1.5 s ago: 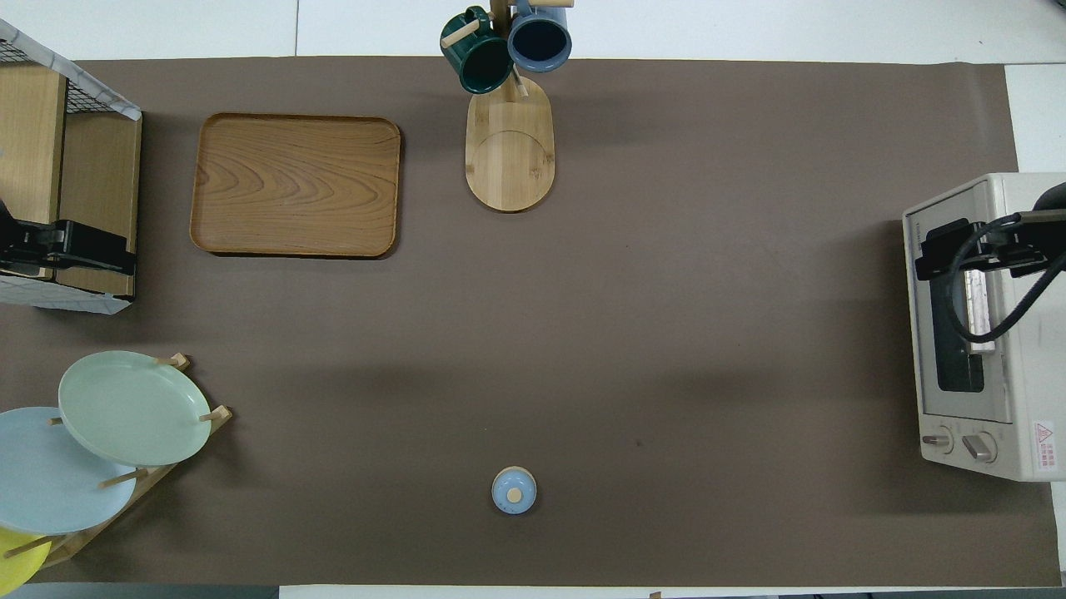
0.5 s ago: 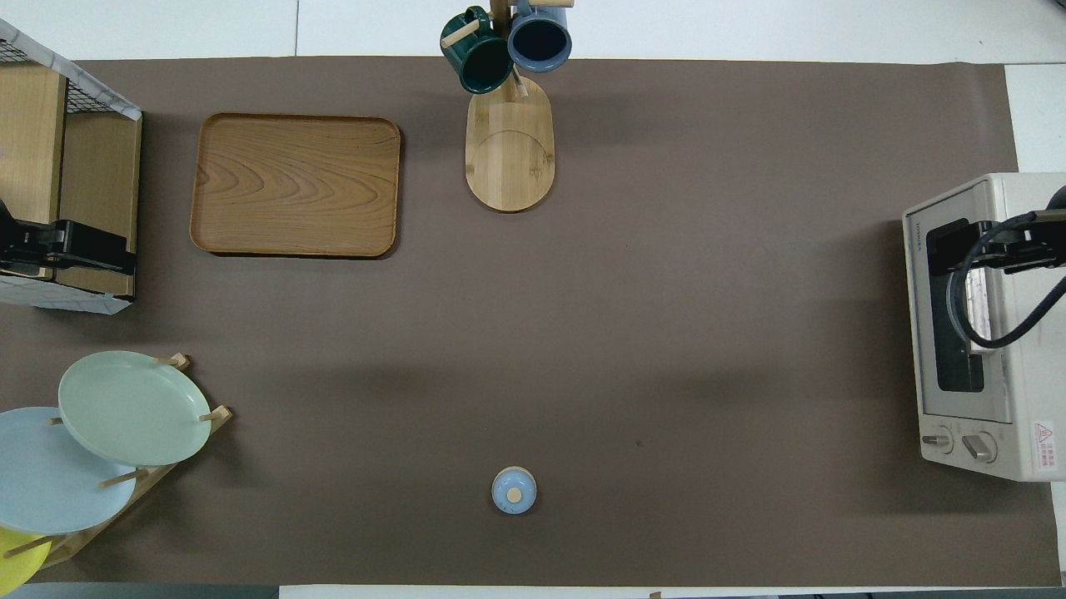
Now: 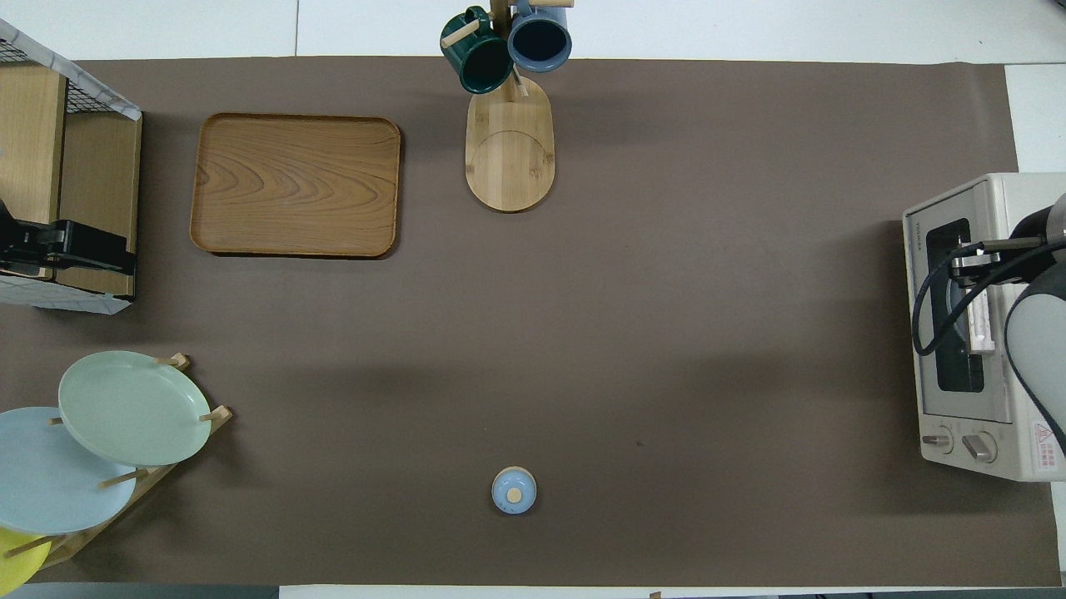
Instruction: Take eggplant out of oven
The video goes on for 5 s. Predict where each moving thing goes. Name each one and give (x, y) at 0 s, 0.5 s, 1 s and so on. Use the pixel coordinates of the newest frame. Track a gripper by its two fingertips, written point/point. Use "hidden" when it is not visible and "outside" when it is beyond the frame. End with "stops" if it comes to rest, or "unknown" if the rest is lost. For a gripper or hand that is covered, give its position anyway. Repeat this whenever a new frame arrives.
toaster oven door: (959, 303) (958, 303) (951, 303) (912, 305) (869, 310) (861, 313) stops
light blue plate: hidden hidden hidden (996, 293) hidden hidden hidden hidden hidden (931, 293) hidden
robot's right gripper: (969, 279)/(967, 279) (978, 304)/(977, 304) (964, 308)/(964, 309) (891, 310)/(890, 310) (809, 295)/(808, 295) (789, 280)/(788, 280) (829, 279)/(797, 277) (888, 291)/(854, 288) (882, 302)/(862, 302) (855, 306)/(854, 306) (657, 308)/(655, 308)

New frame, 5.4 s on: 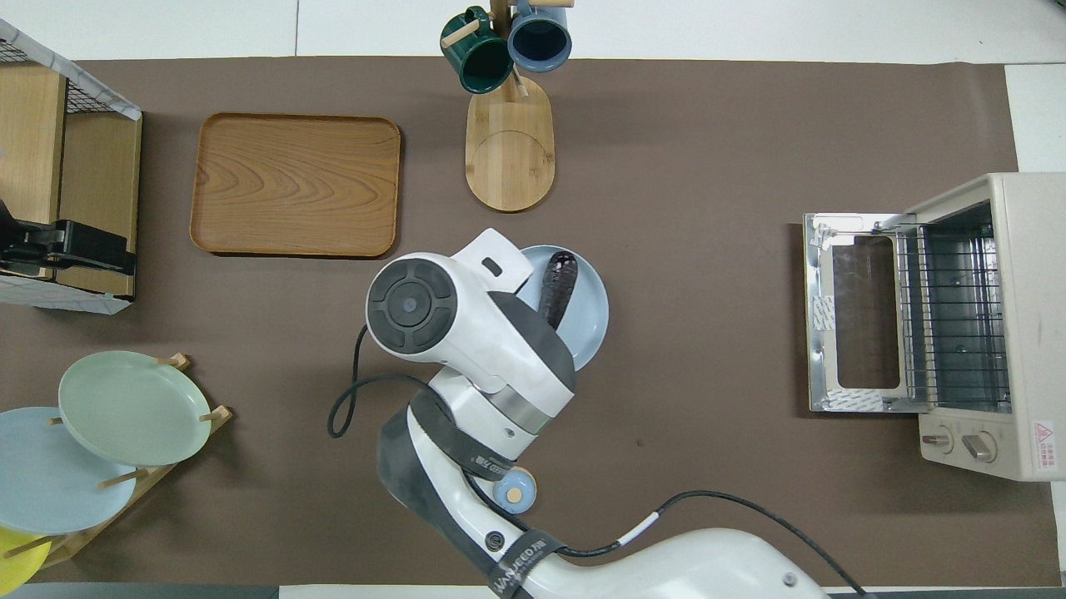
toaster oven door: (861, 313) (861, 313) (861, 313) (861, 313) (861, 313) (863, 312) (891, 306) (938, 303) (959, 303) stops
light blue plate: (545, 310) (513, 317) stops
dark purple eggplant: (553, 306) (528, 319) (530, 326) (531, 328) (531, 328) (531, 328) (531, 328) (531, 328) (526, 319) (430, 263) (294, 216)
robot's left gripper: (122, 262)/(31, 262) (122, 262)/(31, 262) (122, 262)/(31, 262) (140, 267)/(51, 265) (344, 305)/(266, 293) (505, 333)/(442, 313) (550, 343)/(495, 322) (547, 341)/(503, 324) (528, 329)/(510, 323) (438, 265)/(418, 262) (285, 221)/(266, 224)
robot's right gripper: (487, 317)/(485, 317) (455, 319)/(450, 318) (531, 270)/(508, 267) (715, 279)/(714, 279) (789, 310)/(788, 310) (800, 313)/(800, 313) (860, 303)/(860, 303) (945, 298)/(944, 299) (974, 306)/(973, 306) (937, 271)/(919, 273) (981, 269)/(897, 276)

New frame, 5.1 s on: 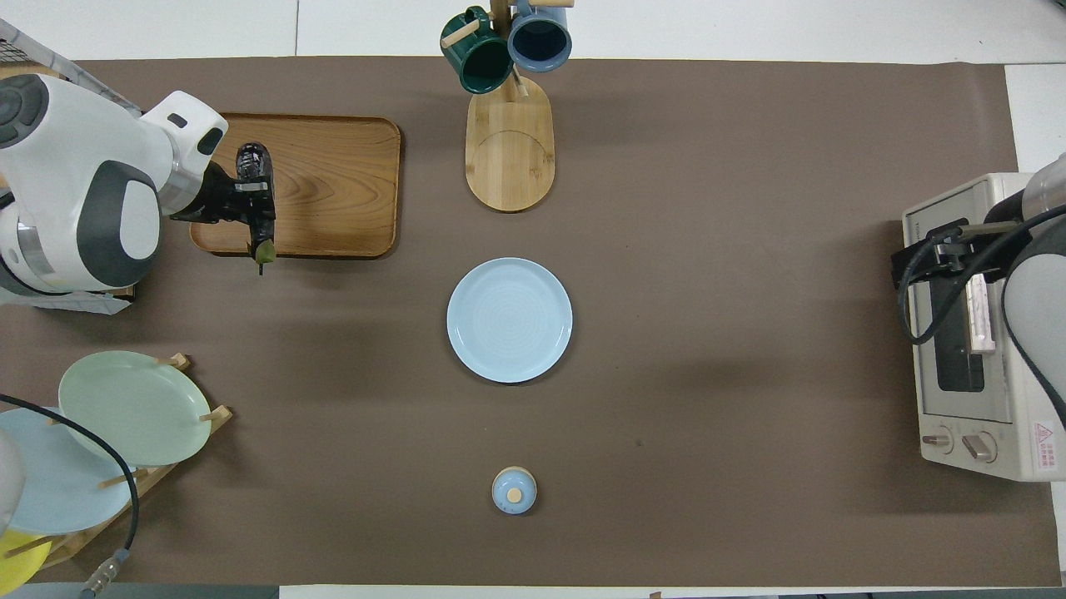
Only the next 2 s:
dark purple eggplant: (256, 203) (270, 198) (280, 203) stops
robot's left gripper: (267, 209)/(248, 213) (279, 200)/(262, 204) (287, 192)/(230, 199) (220, 199)/(150, 208) (140, 273)/(55, 283)
robot's right gripper: (986, 273)/(901, 279) (997, 279)/(911, 283) (1014, 271)/(926, 274) (1017, 263)/(929, 264) (1016, 263)/(928, 264)

